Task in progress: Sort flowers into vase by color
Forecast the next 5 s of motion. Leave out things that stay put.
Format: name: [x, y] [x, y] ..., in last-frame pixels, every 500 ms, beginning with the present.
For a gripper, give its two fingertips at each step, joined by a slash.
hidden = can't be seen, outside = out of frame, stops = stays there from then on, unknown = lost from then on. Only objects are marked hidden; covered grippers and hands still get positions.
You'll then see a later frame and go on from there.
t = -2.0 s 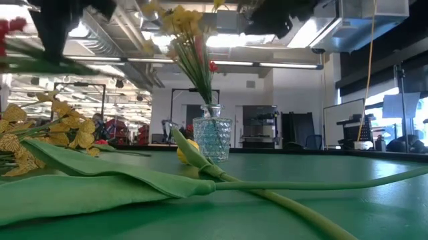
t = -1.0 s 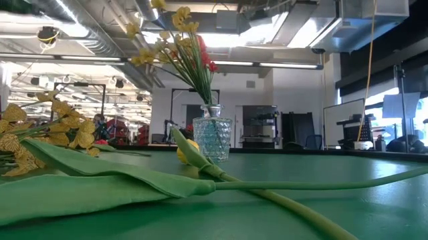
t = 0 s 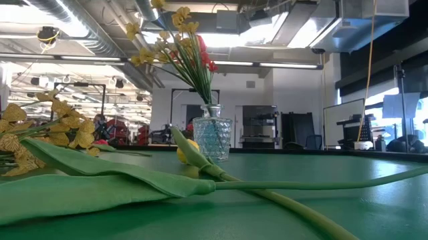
red flower bunch: hidden hidden hidden [8, 15] [8, 15] [8, 16] [29, 16] [135, 16] [199, 16] hidden [228, 9]

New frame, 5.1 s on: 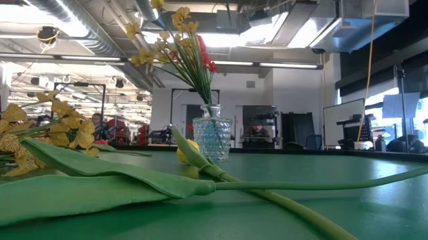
red flower bunch: [228, 9] [236, 20] [238, 24] [233, 33] [223, 47] [216, 63] [217, 70] stops
robot's left gripper: outside outside [103, 11]/[103, 11] [116, 4]/[116, 4] [124, 16]/[124, 16] [124, 15]/[124, 15] [126, 21]/[126, 21] [126, 28]/[126, 28] [125, 33]/[125, 33] [125, 34]/[125, 34] [123, 41]/[123, 41]
robot's right gripper: outside [239, 19]/[239, 19] [233, 52]/[233, 52] [225, 61]/[225, 61] [218, 78]/[218, 78] [217, 99]/[217, 99] [217, 103]/[219, 104] [234, 93]/[237, 98] [261, 75]/[258, 85] [306, 10]/[281, 34] [291, 88]/[267, 103]

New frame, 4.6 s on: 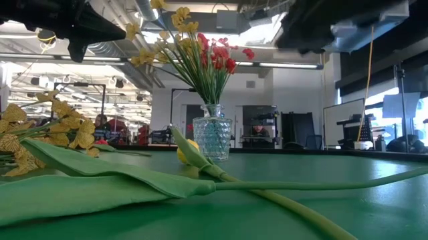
yellow flower bunch: [181, 55] [181, 55] [181, 55] [181, 55] [181, 55] [181, 55] [181, 55] [181, 55] [182, 56] [187, 62] [199, 64]
tulip with broad green leaves: [127, 184] [127, 184] [127, 184] [127, 184] [129, 183] hidden hidden hidden [190, 33] [188, 37] [201, 41]
clear glass vase: [212, 135] [212, 135] [212, 135] [212, 135] [212, 135] [212, 135] [212, 135] [212, 135] [213, 135] [217, 135] [229, 136]
robot's left gripper: [125, 34]/[125, 34] [123, 41]/[123, 41] stops
robot's right gripper: [306, 26]/[280, 48] [285, 84]/[259, 101] [321, 185]/[292, 180] [329, 194]/[306, 189] [349, 202]/[335, 197] [297, 115]/[297, 115] outside [232, 21]/[232, 21] [199, 68]/[199, 69] [197, 81]/[197, 81] [219, 88]/[219, 88]

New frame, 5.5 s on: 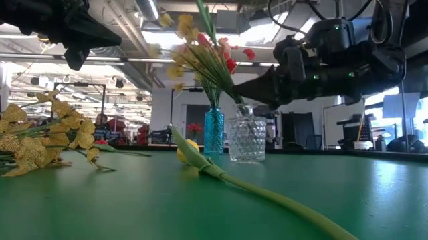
yellow flower bunch: [203, 64] [202, 64] [205, 62] [211, 59] [227, 43] [245, 45] [245, 46] [235, 51] [226, 54] [225, 54] [217, 54]
tulip with broad green leaves: [213, 43] [210, 49] [212, 54] [217, 55] [237, 47] [249, 45] [249, 46] [243, 49] [238, 50] [237, 50] [229, 50]
clear glass vase: [247, 135] [246, 135] [248, 135] [251, 136] [260, 136] [261, 136] [262, 136] [260, 136] [259, 136] [259, 136] [251, 136]
robot's right gripper: [234, 90]/[234, 91] [235, 94]/[234, 96] [235, 96]/[235, 102] [245, 99]/[245, 104] [258, 75]/[256, 81] [265, 93]/[265, 97] [266, 96]/[266, 99] [266, 98]/[268, 104] [275, 115]/[277, 120] [282, 144]/[284, 143] [267, 144]/[269, 144]

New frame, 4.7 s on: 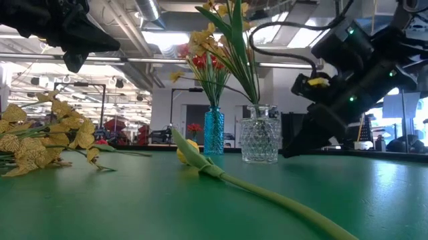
yellow flower bunch: [225, 54] [212, 55] [197, 52] [192, 52] [188, 53] stops
tulip with broad green leaves: [237, 50] [223, 50] [214, 47] [207, 47] [201, 48] stops
clear glass vase: [259, 136] [245, 136] [228, 136] [223, 136] [219, 135] stops
yellow flower bunch: [41, 136] [41, 136] [41, 136] [41, 136] [41, 136] [41, 136] [41, 136] [42, 136] [46, 138] [72, 60] hidden
robot's left gripper: [119, 45]/[119, 45] [119, 45]/[119, 45] [119, 46]/[119, 46] [114, 44]/[114, 44] [71, 64]/[71, 64] [19, 69]/[19, 69] outside outside outside outside outside
robot's right gripper: [282, 154]/[285, 151] [262, 142]/[264, 142] [244, 150]/[247, 150] [245, 154]/[248, 154] [267, 116]/[268, 117] [272, 97]/[274, 99] [275, 86]/[276, 89] [277, 84]/[278, 87] [277, 84]/[278, 87] [261, 36]/[261, 45] outside

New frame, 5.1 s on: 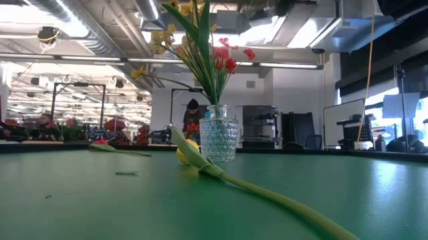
yellow flower bunch: hidden hidden hidden hidden hidden hidden hidden hidden [241, 20] [235, 24] [227, 34]
robot's left gripper: outside outside outside outside outside outside outside outside outside [82, 1]/outside outside
robot's right gripper: outside outside outside outside outside outside outside outside [246, 6]/[246, 6] [231, 44]/[231, 44] [224, 64]/[224, 64]

